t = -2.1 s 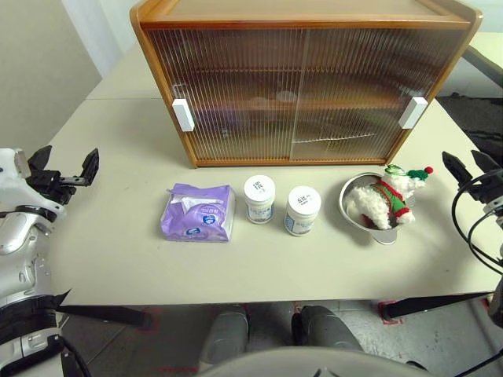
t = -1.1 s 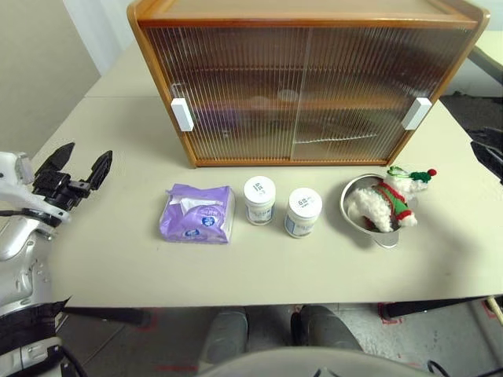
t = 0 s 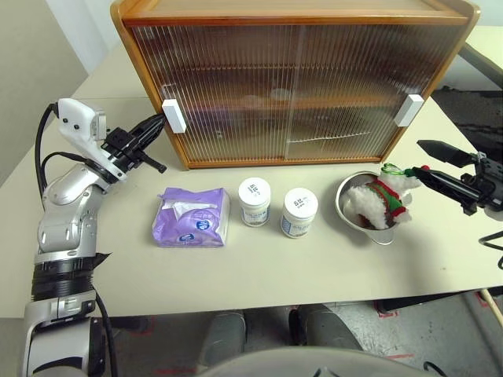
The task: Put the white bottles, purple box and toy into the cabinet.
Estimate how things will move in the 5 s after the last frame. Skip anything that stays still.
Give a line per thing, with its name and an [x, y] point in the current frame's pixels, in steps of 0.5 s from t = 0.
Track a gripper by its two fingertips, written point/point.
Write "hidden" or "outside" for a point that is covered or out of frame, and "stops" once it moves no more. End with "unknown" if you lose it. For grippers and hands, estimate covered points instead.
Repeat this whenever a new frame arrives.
ribbed glass sliding door: [227, 93] [244, 93] [277, 92] [320, 91] [341, 90] [355, 90] [350, 89] [353, 89] [351, 89] [351, 90] [357, 90]
purple tissue pack: [193, 217] [193, 217] [193, 217] [194, 216] [195, 217] [196, 218] [193, 219] [194, 217] [195, 216] [196, 205] [206, 154]
left gripper: [162, 113]/[165, 115] [176, 107]/[180, 110] [204, 102]/[207, 106] [246, 115]/[248, 118] [266, 112]/[268, 115] [270, 114]/[276, 121] [215, 137]/[236, 157] [160, 197]/[184, 200] [172, 210]/[183, 210] [179, 209]/[182, 208] [186, 163]/[190, 164]
right gripper: [411, 168]/[417, 141] [411, 169]/[417, 142] [410, 172]/[415, 145] [410, 173]/[414, 146] [416, 176]/[421, 148] [419, 177]/[424, 149] [404, 177]/[407, 149] [400, 177]/[402, 151] [398, 180]/[401, 153] [392, 181]/[394, 154] [384, 181]/[386, 151]

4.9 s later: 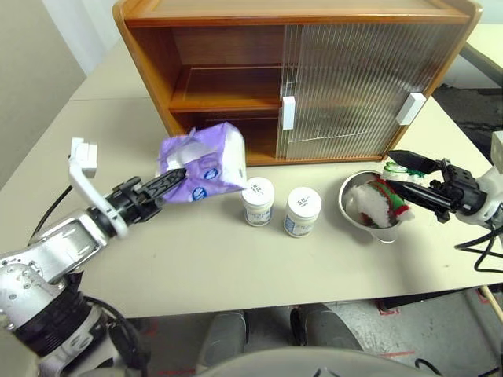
ribbed glass sliding door: [357, 90] [357, 90] [355, 86] [353, 83] [351, 81] [352, 88] [351, 88] [351, 88] [351, 88] [349, 88] [344, 88]
purple tissue pack: [203, 163] [221, 119] [222, 98] [224, 77] [228, 66] [227, 72] [223, 74] [223, 73] [222, 71] [217, 68] [211, 67]
left gripper: [182, 170]/[186, 171] [201, 134]/[205, 135] [202, 106]/[206, 108] [202, 78]/[207, 80] [200, 57]/[209, 53] [191, 72]/[211, 71] [187, 120]/[206, 112] [194, 106]/[222, 111] [204, 93]/[216, 96] [209, 86]/[215, 88] [229, 95]/[247, 105]
right gripper: [384, 181]/[387, 152] [380, 181]/[383, 148] [376, 180]/[380, 148] [371, 180]/[377, 149] [367, 179]/[375, 149] [367, 175]/[375, 145] [368, 176]/[374, 145] [366, 177]/[372, 147] [364, 179]/[369, 149] stops

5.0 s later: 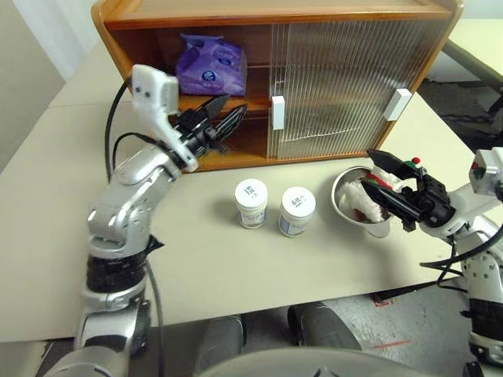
white bottle: [251, 203] [253, 202] [251, 203] [250, 203] [249, 203] [250, 202] [239, 188] [224, 156] [218, 142] [223, 136] [230, 132]
left gripper: [229, 95]/[247, 105] [233, 174]/[247, 204] [227, 201]/[242, 232] [235, 208]/[251, 237] [244, 200]/[260, 229] [250, 199]/[268, 221] [236, 188]/[257, 204] [214, 156]/[242, 167] [205, 147]/[235, 153] [211, 142]/[238, 146] [218, 138]/[245, 141]
right gripper: [361, 181]/[366, 151] [362, 185]/[366, 155] [364, 186]/[367, 156] [363, 186]/[367, 155] [362, 187]/[366, 157] [363, 190]/[366, 159] [356, 224]/[351, 181] [343, 227]/[340, 181] [329, 227]/[331, 178] [326, 226]/[329, 178] [323, 227]/[326, 179]

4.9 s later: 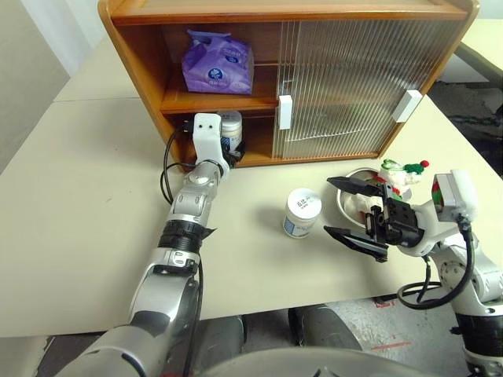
ribbed glass sliding door: [354, 88] [357, 88] [357, 88] [357, 88] [357, 88] [356, 87] [352, 86] [353, 86] [352, 86] [340, 85] [344, 85]
white bottle: [229, 132] [234, 130] [234, 130] [235, 130] [236, 129] [238, 128] [238, 127] [244, 126] [259, 124] stops
left gripper: [219, 138]/[244, 141] [215, 135]/[251, 138] [213, 138]/[249, 141] [222, 138]/[233, 140] [208, 134]/[213, 135] [207, 127]/[212, 127] [217, 123]/[222, 123] [225, 122]/[230, 122] [239, 124]/[244, 124] [229, 134]/[235, 136] [223, 156]/[236, 172]

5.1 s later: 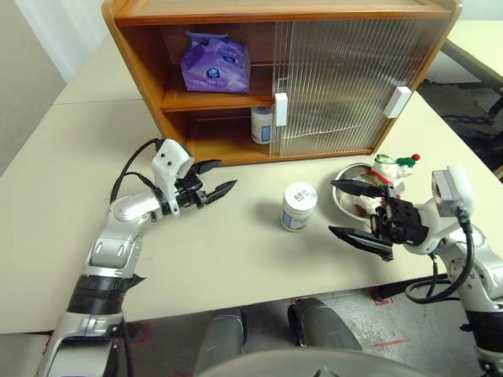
white bottle: [299, 207] [299, 207] [298, 206] [299, 205] [299, 203] [264, 180] [230, 148] [226, 130] stops
left gripper: [222, 161]/[237, 180] [270, 195]/[280, 229] [290, 204]/[299, 236] [292, 203]/[301, 231] [293, 201]/[303, 226] [257, 181]/[272, 198] [219, 153]/[244, 163] [214, 140]/[239, 144] [214, 137]/[239, 141] [211, 134]/[242, 137] [215, 143]/[244, 147]

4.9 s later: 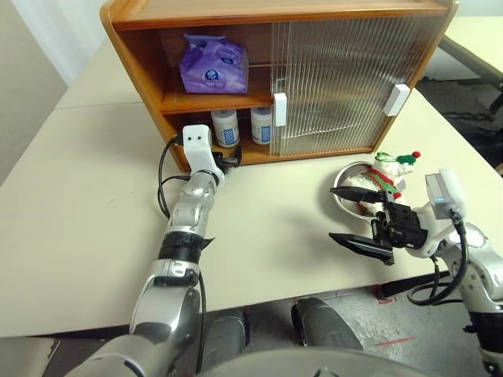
ribbed glass sliding door: [345, 85] [354, 86] [351, 85] [344, 85] [327, 85] [296, 87] [265, 90] [245, 91] [235, 92] [224, 93] [226, 92]
purple tissue pack: [214, 66] [226, 64] [221, 65] [215, 66] [206, 68] [205, 69] [203, 70] [204, 69] [210, 67] [216, 66] [223, 64]
white bottle: [263, 124] [270, 123] [267, 124] hidden hidden hidden [252, 127] [255, 127] [261, 126] [267, 126] [271, 125]
left gripper: [207, 142]/[240, 146] [246, 145]/[259, 151] [308, 125]/[313, 127] [303, 106]/[308, 108] [282, 100]/[287, 101] [253, 100]/[257, 102] [223, 101]/[227, 102] [207, 102]/[213, 104] [205, 105]/[216, 109] [203, 108]/[219, 114] [216, 149]/[241, 177]
right gripper: [329, 233]/[329, 189] [331, 226]/[332, 185] [330, 226]/[332, 185] [330, 227]/[332, 185] [330, 225]/[333, 184] [329, 215]/[335, 176] [329, 205]/[336, 167] [329, 194]/[339, 160] [333, 188]/[342, 155] [337, 181]/[346, 149] [369, 141]/[380, 129]

